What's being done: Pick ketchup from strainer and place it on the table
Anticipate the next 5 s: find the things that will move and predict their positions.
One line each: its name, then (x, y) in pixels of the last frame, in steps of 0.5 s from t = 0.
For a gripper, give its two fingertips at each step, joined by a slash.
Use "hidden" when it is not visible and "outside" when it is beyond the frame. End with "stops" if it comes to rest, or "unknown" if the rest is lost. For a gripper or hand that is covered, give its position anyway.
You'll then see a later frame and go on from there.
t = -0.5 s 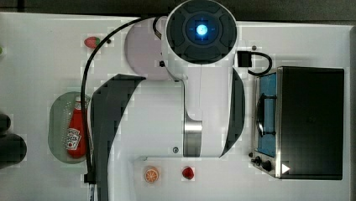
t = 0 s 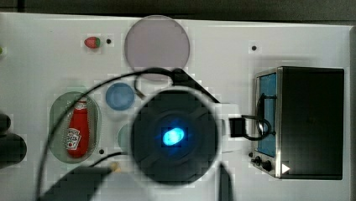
red ketchup bottle: (78, 128) (78, 128) (78, 128) (78, 128) (78, 128) (78, 128) (78, 126) (75, 123) (88, 102) (103, 80) (116, 60)
gripper: (194, 141)/(164, 114) (120, 129)/(86, 114) (73, 142)/(41, 138) (59, 138)/(28, 137) (78, 144)/(52, 142) (88, 144)/(64, 142) (83, 137)/(67, 135) (80, 138)/(63, 136) (55, 142)/(36, 137) (49, 120)/(27, 113) (120, 81)/(100, 70)

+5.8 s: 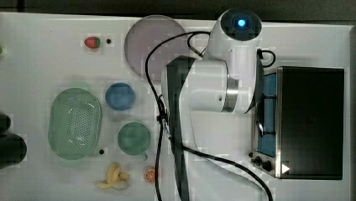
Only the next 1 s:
gripper: (219, 91)/(202, 80) (199, 109)/(183, 101) (190, 109)/(174, 102)

